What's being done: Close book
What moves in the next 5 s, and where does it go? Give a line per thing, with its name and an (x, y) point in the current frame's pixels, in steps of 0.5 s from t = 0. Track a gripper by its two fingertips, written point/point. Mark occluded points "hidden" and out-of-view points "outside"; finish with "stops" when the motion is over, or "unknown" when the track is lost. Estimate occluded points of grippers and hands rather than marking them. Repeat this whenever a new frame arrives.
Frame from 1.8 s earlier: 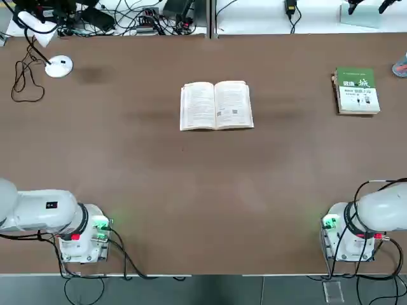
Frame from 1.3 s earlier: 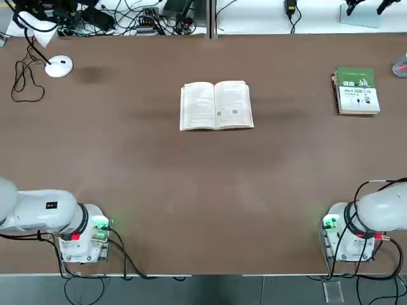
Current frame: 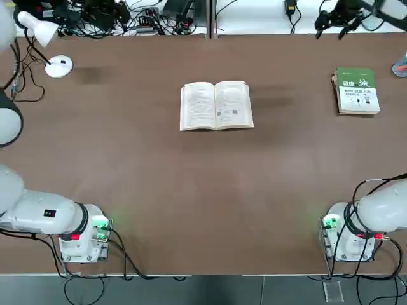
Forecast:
left gripper: (102, 27)/(128, 24) (114, 32)/(137, 34) (120, 34)/(142, 41) (124, 37)/(146, 44) (131, 43)/(152, 49) (142, 48)/(161, 56) (147, 53)/(166, 60) (149, 54)/(168, 62) (151, 56)/(170, 63) (153, 57)/(171, 65) (155, 59)/(173, 66)
right gripper: (317, 39)/(340, 39) (304, 47)/(316, 48) (290, 53)/(294, 55) (276, 59)/(278, 61) (264, 66)/(266, 69) (254, 74)/(255, 76) (246, 81)/(248, 84) (246, 88)/(248, 91) (246, 92)/(248, 94) (245, 93)/(247, 96) (243, 95)/(245, 97)

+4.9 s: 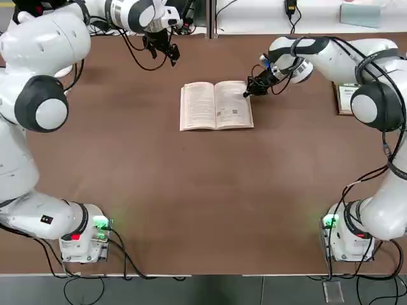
left gripper: (155, 58)/(173, 66) (155, 59)/(173, 67) (156, 60)/(174, 67) (156, 60)/(174, 67) (156, 60)/(174, 67) (156, 60)/(174, 67) (157, 60)/(175, 67) (157, 60)/(175, 68) (159, 60)/(177, 68) (161, 60)/(178, 68) (165, 59)/(180, 70)

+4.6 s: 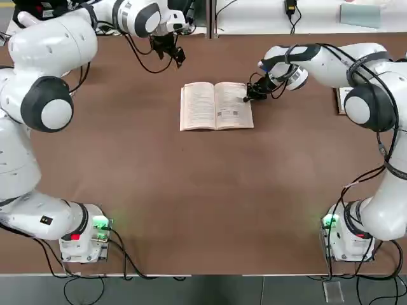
left gripper: (162, 60)/(179, 68) (166, 58)/(180, 70) (177, 62)/(186, 71) (191, 72)/(194, 75) (195, 75)/(198, 76) (199, 77)/(201, 77) (202, 81)/(205, 79) (204, 84)/(206, 82) stops

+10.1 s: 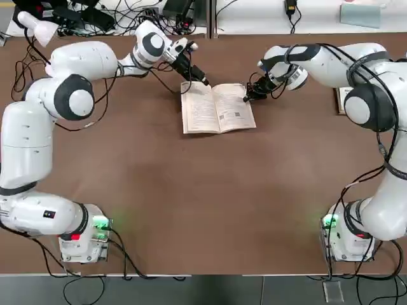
white paperback book: (218, 107) (218, 107) (218, 106) (218, 106) (219, 105) (221, 105) (223, 104) (223, 104) (226, 103) stops
left gripper: (200, 90)/(208, 84) (198, 88)/(207, 82) (197, 87)/(206, 81) (196, 87)/(205, 80) (196, 86)/(205, 79) (198, 85)/(208, 77) (200, 85)/(211, 76) (201, 85)/(212, 75) (203, 85)/(216, 74) (205, 85)/(217, 74) (208, 85)/(220, 74)

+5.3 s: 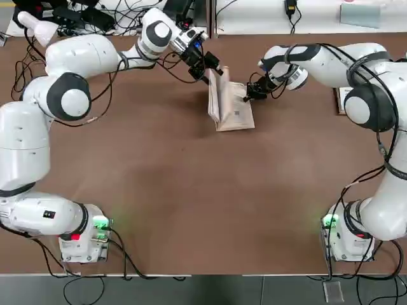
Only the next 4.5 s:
left gripper: (210, 85)/(223, 74) (210, 83)/(223, 73) (210, 81)/(223, 71) (201, 71)/(215, 65) (190, 58)/(206, 59) (178, 45)/(193, 48) (163, 34)/(180, 37) (146, 24)/(166, 27) (128, 14)/(153, 17) (110, 13)/(135, 14)
right gripper: (244, 100)/(245, 102) (244, 99)/(246, 102) (244, 99)/(246, 101) (247, 95)/(249, 98) (251, 91)/(253, 94) (261, 85)/(263, 88) (274, 77)/(276, 79) (286, 67)/(288, 70) (298, 58)/(300, 60) (315, 50)/(317, 52)

